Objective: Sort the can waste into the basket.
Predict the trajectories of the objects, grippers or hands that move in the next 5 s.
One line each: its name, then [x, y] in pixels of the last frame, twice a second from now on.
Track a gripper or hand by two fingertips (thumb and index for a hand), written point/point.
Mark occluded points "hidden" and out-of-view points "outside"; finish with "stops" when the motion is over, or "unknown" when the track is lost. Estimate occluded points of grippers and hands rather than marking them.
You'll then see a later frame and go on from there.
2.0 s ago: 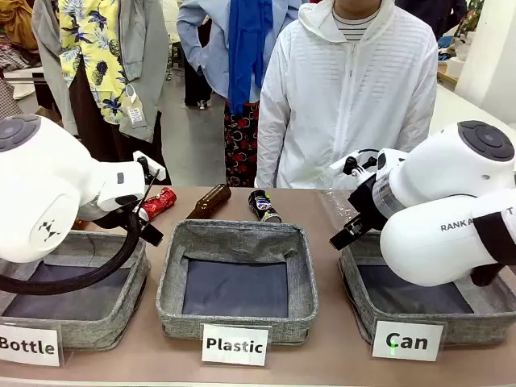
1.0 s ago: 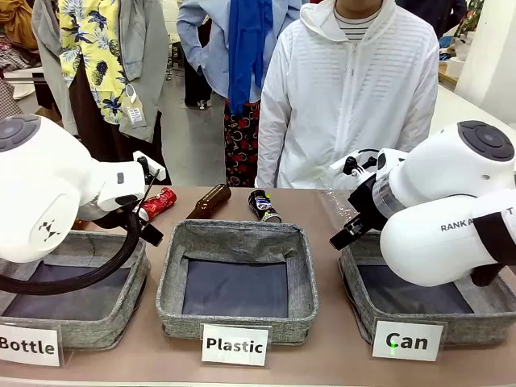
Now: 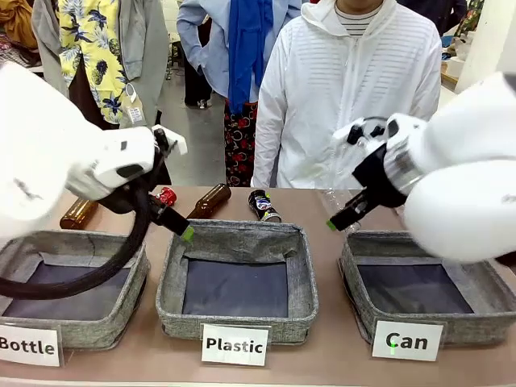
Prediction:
small plastic bottle with pink label and blue cap: [407, 208] [407, 208] [407, 208] [407, 208] [407, 208] [407, 208] [407, 207] [396, 189] [348, 162] [303, 207] [258, 252]
human hand: outside outside [288, 170]/[284, 178] [325, 140]/[327, 147] [386, 164]/[384, 176] [400, 212]/[422, 209] [398, 219]/[431, 215] [390, 194]/[423, 192] [356, 176]/[383, 152] [341, 178]/[356, 167] [326, 180]/[330, 183]
robot's left gripper: [186, 235]/[158, 216] [64, 201]/[69, 204] outside/[9, 210] [17, 171]/[30, 205] [17, 178]/[30, 211] [124, 147]/[104, 166] [149, 174]/[124, 160] [141, 183]/[117, 167] [150, 187]/[132, 169] [110, 175]/[109, 162] [32, 169]/[37, 159]
robot's right gripper: [358, 205]/[331, 227] [410, 190]/[405, 182] [511, 180]/outside [506, 193]/[514, 161] [514, 192]/outside stops

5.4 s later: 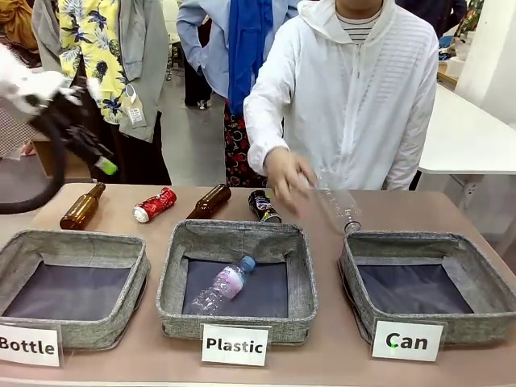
small plastic bottle with pink label and blue cap: [223, 288] [237, 292] [246, 295] stops
crushed red can: [155, 205] [155, 205] [155, 205] [155, 205] [155, 205] [154, 203] [148, 195] [67, 170] [13, 204] [36, 198] [7, 185]
human hand: [314, 182]/[309, 196] [294, 159]/[291, 168] [278, 167]/[276, 174] outside outside outside outside [251, 182]/[242, 184] [242, 107]/[239, 115] [171, 162]/[157, 171] [123, 199]/[94, 188]
robot's left gripper: [107, 170]/[106, 156] [157, 198]/[150, 179] [167, 210]/[155, 193] [162, 213]/[148, 198] [162, 213]/[152, 204] [160, 213]/[153, 206] [152, 205]/[149, 201] [77, 184]/[80, 177] [8, 224]/[17, 213] [37, 215]/[45, 205] [5, 200]/[13, 189]

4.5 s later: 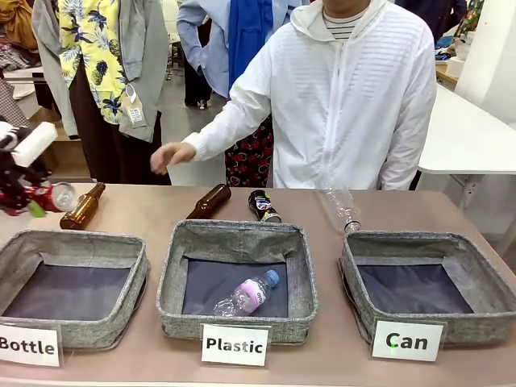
crushed red can: [36, 198] [7, 185] hidden [2, 174] hidden hidden hidden hidden [124, 185] [243, 208] [363, 232]
brown glass bottle: [82, 207] [82, 207] [82, 207] [79, 187] [86, 247] [101, 274] [105, 282] [101, 283] [97, 284] stops
human hand: [171, 162]/[157, 171] [123, 199]/[94, 188] [98, 214]/[73, 202] [93, 193]/[68, 179] [108, 241]/[70, 233] [120, 263]/[82, 264] [159, 241]/[131, 247] [218, 196]/[202, 202] [277, 150]/[274, 157] outside outside
robot's left gripper: [37, 215]/[45, 205] [5, 200]/[13, 189] outside outside outside outside outside outside [100, 205]/[112, 191] [320, 245]/[320, 232] [423, 238]/[417, 228]
robot's right gripper: [514, 192]/outside [514, 192]/outside [514, 192]/outside [514, 191]/outside [514, 191]/outside [514, 191]/outside [514, 191]/outside [514, 191]/outside [514, 191]/outside [514, 191]/outside outside

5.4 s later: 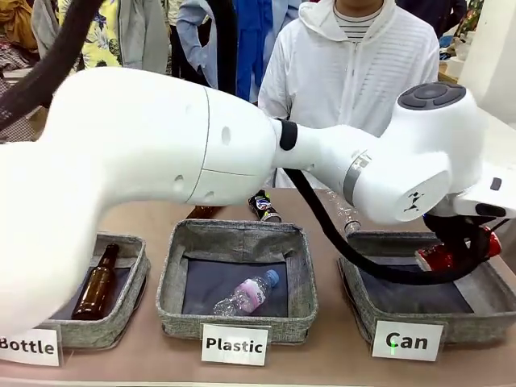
crushed red can: [458, 250] [454, 243] [437, 291] [442, 302] [444, 309] stops
large clear plastic bottle: [339, 203] [339, 203] [339, 203] [339, 203] [339, 203] [340, 203] [336, 192] [300, 154] [231, 182] [190, 260] [202, 281]
human hand: outside outside [281, 183]/[274, 187] outside outside [354, 186]/[347, 198] [351, 181]/[339, 191] [321, 145]/[295, 149] [265, 178]/[219, 162] [231, 256]/[168, 240] [230, 254]/[156, 252]
robot's left gripper: [463, 264]/[456, 253] [468, 265]/[445, 236] [469, 259]/[448, 231] [467, 246]/[441, 209] [453, 231]/[424, 192] [271, 114]/[239, 106] [58, 127]/[35, 151] outside outside outside outside
robot's right gripper: outside outside outside outside outside [466, 216]/[459, 191] [429, 207]/[438, 167] [474, 181]/[486, 140] [460, 185]/[471, 144] [461, 185]/[471, 144] [451, 182]/[432, 154]

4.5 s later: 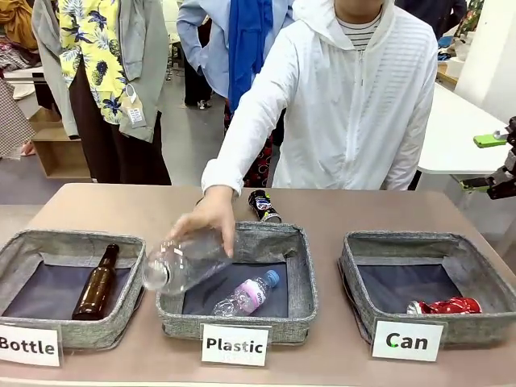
large clear plastic bottle: [190, 260] [202, 281] stops
human hand: [231, 256]/[168, 240] [230, 254]/[156, 252] [274, 145]/[254, 148] [298, 127]/[298, 134] outside outside outside outside [268, 161]/[261, 167] [260, 130]/[254, 137] [229, 193]/[205, 193]
robot's right gripper: [461, 185]/[471, 144] [451, 182]/[432, 154] [447, 188]/[407, 179] [430, 186]/[391, 181] [346, 183]/[313, 190] [301, 193]/[270, 201] [298, 192]/[267, 199] [284, 197]/[254, 203] [284, 202]/[255, 206] [381, 186]/[353, 176] [484, 239]/[483, 214]

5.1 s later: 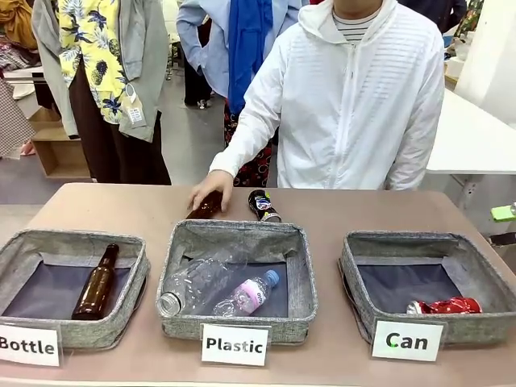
brown glass bottle: [207, 205] [205, 206] [153, 231] [101, 256] [61, 276] [71, 280] [81, 284] stops
human hand: [222, 211]/[193, 209] [220, 213]/[193, 205] [172, 234]/[140, 228] [125, 256]/[87, 251] [95, 260]/[55, 257] [136, 195]/[108, 198] [177, 131]/[160, 139] [257, 106]/[252, 114] [282, 157]/[278, 164] outside outside
robot's right gripper: [488, 241]/[489, 216] [486, 243]/[485, 217] [481, 243]/[479, 219] [434, 229]/[418, 210] [412, 216]/[392, 201] [419, 219]/[399, 201] [403, 209]/[383, 189] [353, 201]/[326, 187] [299, 204]/[267, 198] [286, 207]/[253, 209] [271, 205]/[238, 209]

